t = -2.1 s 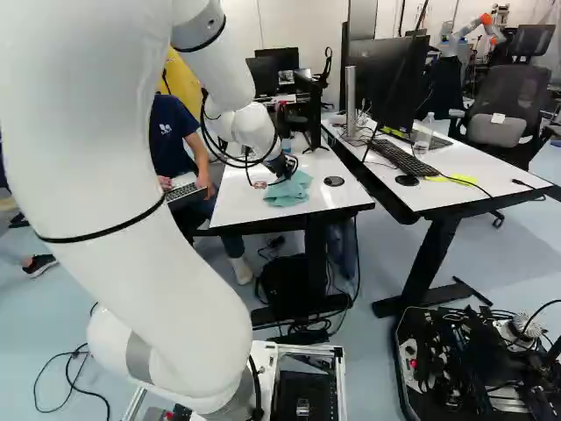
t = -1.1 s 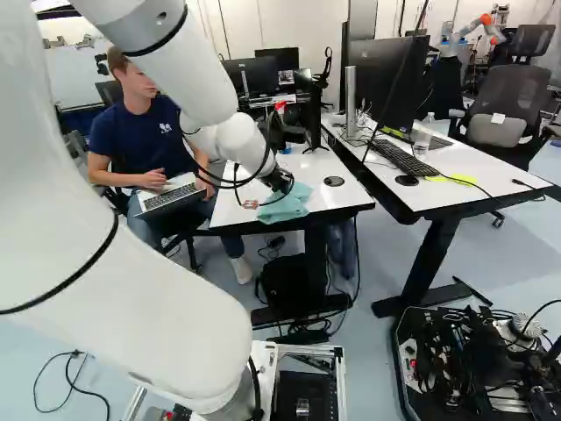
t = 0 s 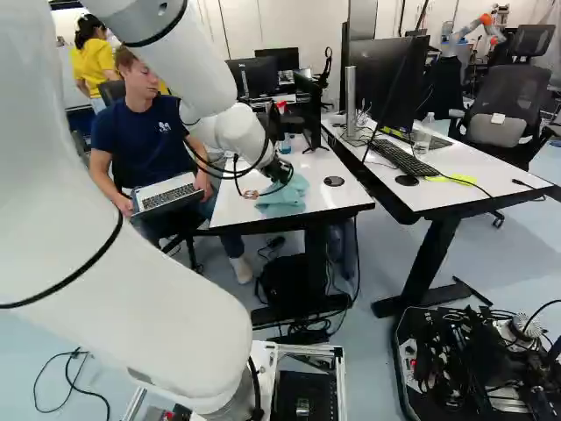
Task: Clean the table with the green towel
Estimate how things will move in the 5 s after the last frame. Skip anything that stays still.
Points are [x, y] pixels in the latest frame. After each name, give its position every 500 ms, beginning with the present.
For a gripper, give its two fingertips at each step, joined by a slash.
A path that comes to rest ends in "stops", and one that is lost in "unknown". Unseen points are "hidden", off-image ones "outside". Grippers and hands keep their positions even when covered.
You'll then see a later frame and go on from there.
green towel: [283, 196] [281, 181] [280, 174] [277, 168] [276, 164] [276, 161] [276, 163] [277, 167] stops
robot's right gripper: [284, 185]/[288, 185] [283, 171]/[286, 171] [281, 165]/[284, 165] [279, 159]/[282, 160] [278, 154]/[281, 155] [276, 151]/[279, 151] [277, 156]/[280, 157] [277, 161]/[280, 162] [277, 162]/[280, 162] [277, 165]/[279, 165] [276, 167]/[279, 167]

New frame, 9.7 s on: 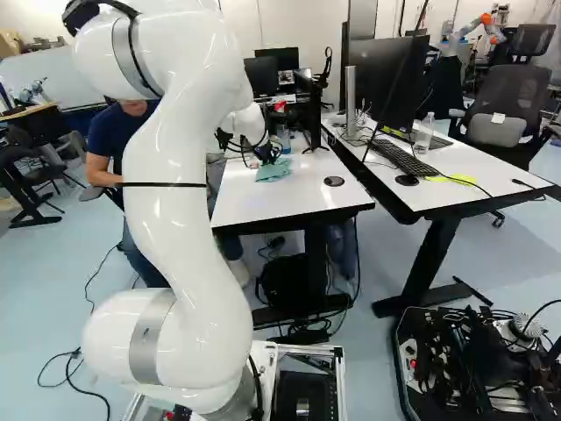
green towel: [273, 170] [277, 169] [280, 166] [276, 165] [272, 169] [271, 173] [271, 177] [270, 182] [272, 181] stops
robot's right gripper: [272, 166]/[275, 166] [278, 167]/[281, 168] [281, 163]/[284, 163] [274, 160]/[277, 161] [270, 165]/[272, 165] [272, 168]/[275, 169] [270, 169]/[273, 170] [270, 175]/[273, 175] [273, 179]/[276, 179] [273, 178]/[276, 178] [275, 172]/[278, 172]

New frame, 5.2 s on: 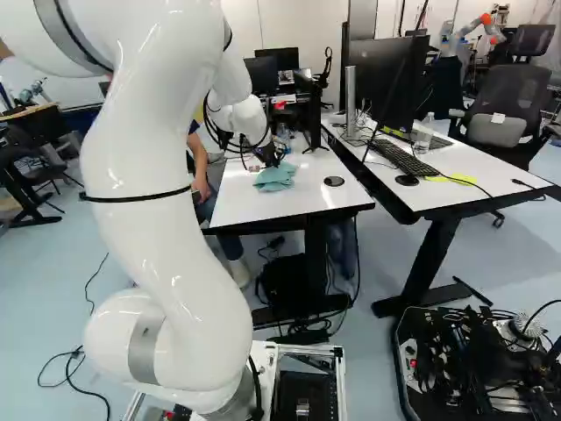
green towel: [275, 176] [278, 171] [278, 167] stops
robot's right gripper: [276, 170]/[279, 170] [278, 164]/[281, 165] [278, 160]/[281, 160] [278, 159]/[281, 159] [278, 163]/[281, 163] [278, 165]/[281, 165] [278, 167]/[280, 167] [278, 166]/[281, 167] [280, 162]/[282, 162] [273, 161]/[276, 162] [273, 166]/[276, 166]

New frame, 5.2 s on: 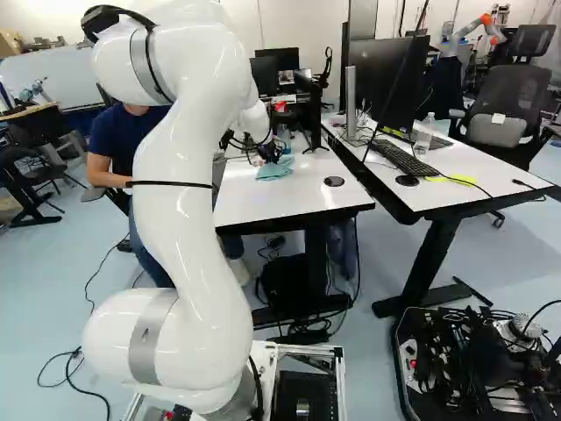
green towel: [274, 168] [283, 168] [285, 164] [281, 163] [275, 166] [271, 170] [267, 175] [267, 180] [266, 186] [267, 187] [271, 182]
robot's right gripper: [275, 167]/[278, 167] [285, 167]/[287, 167] [287, 162]/[290, 163] [280, 160]/[282, 161] [271, 164]/[274, 164] [268, 167]/[271, 167] [266, 169]/[269, 169] [264, 175]/[267, 175] [264, 181]/[267, 181] [265, 183]/[268, 184] [267, 179]/[270, 179]

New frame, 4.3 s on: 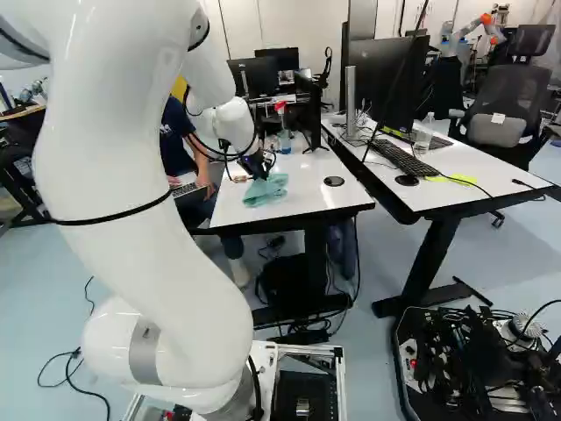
green towel: [266, 189] [270, 184] [274, 179] [278, 175] [282, 172] [283, 172] [288, 171] [294, 168] [300, 166] [303, 169] [304, 180]
robot's right gripper: [265, 183]/[268, 184] [265, 182]/[268, 182] [271, 174]/[275, 175] [280, 166]/[283, 166] [284, 163]/[287, 163] [284, 163]/[288, 163] [290, 162]/[293, 162] [296, 160]/[300, 160] [303, 158]/[306, 159] [306, 157]/[310, 158] [295, 153]/[320, 159]

